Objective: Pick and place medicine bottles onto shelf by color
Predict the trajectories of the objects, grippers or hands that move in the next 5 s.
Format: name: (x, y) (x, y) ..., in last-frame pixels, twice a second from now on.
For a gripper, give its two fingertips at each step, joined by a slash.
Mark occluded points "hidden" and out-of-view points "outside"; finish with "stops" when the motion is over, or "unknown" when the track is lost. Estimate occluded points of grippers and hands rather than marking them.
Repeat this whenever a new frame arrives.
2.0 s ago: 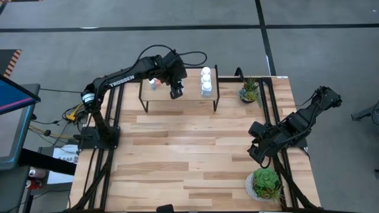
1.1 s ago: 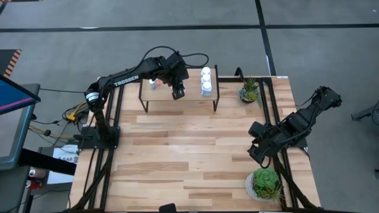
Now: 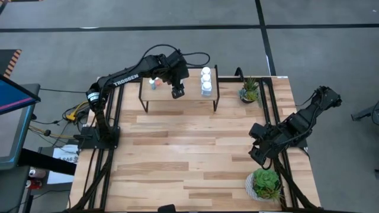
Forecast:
robot's left gripper: (181, 79)/(183, 87) (185, 70)/(188, 80) (180, 80)/(183, 90) (165, 82)/(167, 93) (145, 74)/(149, 86) (137, 84)/(141, 95) (143, 97)/(145, 106) (141, 100)/(144, 108) (142, 102)/(144, 110) (144, 104)/(147, 112) (144, 104)/(147, 112)
robot's right gripper: (248, 153)/(253, 144) (249, 154)/(254, 145) (248, 153)/(253, 145) (246, 132)/(245, 120) (243, 131)/(239, 122) (249, 128)/(245, 117) (257, 129)/(251, 118) (251, 131)/(246, 122) stops

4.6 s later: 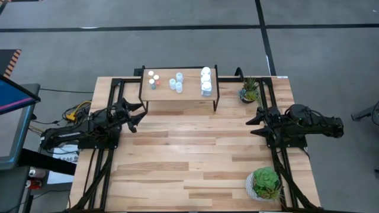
robot's right gripper: (250, 131)/(245, 123) (252, 133)/(246, 124) (248, 134)/(242, 125) (254, 146)/(246, 136) (243, 135)/(239, 124) (240, 135)/(237, 124) (237, 131)/(235, 121) stops

